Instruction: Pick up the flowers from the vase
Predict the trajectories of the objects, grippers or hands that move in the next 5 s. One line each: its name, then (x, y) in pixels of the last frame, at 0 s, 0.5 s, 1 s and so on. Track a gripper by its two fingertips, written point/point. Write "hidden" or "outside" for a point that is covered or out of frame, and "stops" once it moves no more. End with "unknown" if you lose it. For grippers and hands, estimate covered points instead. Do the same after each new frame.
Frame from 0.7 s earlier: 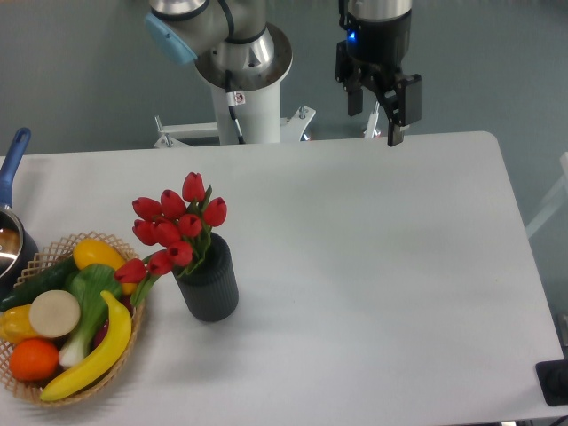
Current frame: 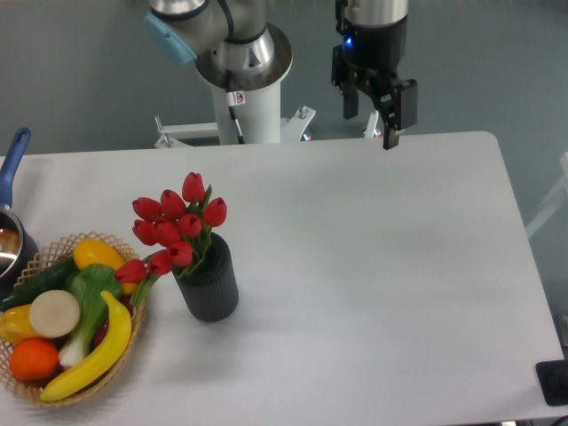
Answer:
red tulip bouquet: (176, 235) (176, 235) (176, 235) (176, 235) (176, 235) (176, 235) (176, 235) (176, 235) (175, 236) (174, 236) (165, 240)
gripper: (387, 146)/(350, 118) (382, 149)/(339, 125) (364, 171)/(318, 152) (335, 188)/(286, 166) (318, 197)/(269, 173) (288, 206)/(243, 178) (268, 222)/(226, 191) (250, 235)/(213, 201) (230, 249)/(196, 212) (215, 256)/(180, 218) (199, 264)/(166, 224)

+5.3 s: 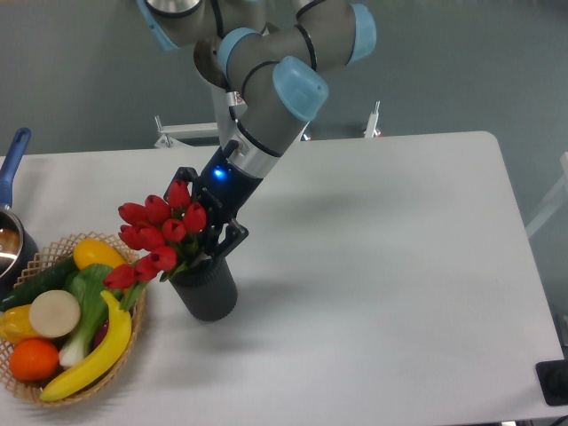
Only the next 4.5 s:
red tulip bouquet: (162, 241) (164, 245) (172, 247) (174, 241) (169, 226) (178, 209) (200, 193) (207, 184) (231, 174) (278, 178)
gripper: (191, 263)/(166, 232) (187, 258)/(173, 241) (196, 259)/(180, 242) (201, 255)/(183, 238) (188, 238)/(168, 220) (197, 227)/(175, 208) (213, 215)/(189, 194) (222, 206)/(196, 185) (222, 196)/(195, 174) (295, 200)/(267, 181)

